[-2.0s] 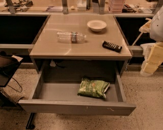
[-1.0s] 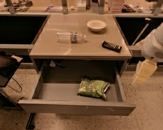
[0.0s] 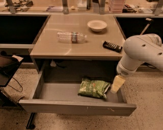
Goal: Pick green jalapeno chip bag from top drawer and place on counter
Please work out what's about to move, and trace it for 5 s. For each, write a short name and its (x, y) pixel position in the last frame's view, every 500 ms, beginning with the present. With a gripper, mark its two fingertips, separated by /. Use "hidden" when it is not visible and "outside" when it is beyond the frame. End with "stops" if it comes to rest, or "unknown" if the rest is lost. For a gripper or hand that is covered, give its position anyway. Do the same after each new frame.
robot gripper: (113, 92)/(114, 83) (113, 94)/(114, 85) (104, 97)/(106, 87) (96, 99)/(98, 87) (96, 99)/(98, 88) (93, 93)/(95, 85) (92, 90)/(93, 85) (93, 97)/(95, 88) (93, 100)/(97, 90) (93, 99)/(97, 89) (93, 98)/(96, 88)

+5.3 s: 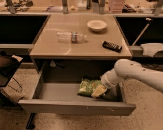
green jalapeno chip bag: (93, 88) (92, 88) (91, 88) (93, 83) (98, 70) (102, 45) (95, 24) (82, 11) (81, 24) (85, 39) (85, 39)
clear plastic water bottle: (71, 37) (71, 37) (71, 37) (71, 37) (71, 37) (71, 37) (71, 37) (71, 37) (70, 35) (65, 34) (53, 31)
robot gripper: (93, 96)/(96, 88) (94, 91)/(96, 86) (94, 89)/(96, 85) (98, 84)/(99, 80) (104, 72)/(105, 68) (108, 45)/(109, 42) (99, 24)/(100, 20) (85, 11)/(86, 7) (85, 27)/(86, 23) (89, 43)/(91, 39) (89, 44)/(90, 40)

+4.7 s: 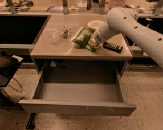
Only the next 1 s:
clear plastic water bottle: (60, 34) (51, 31) (46, 31)

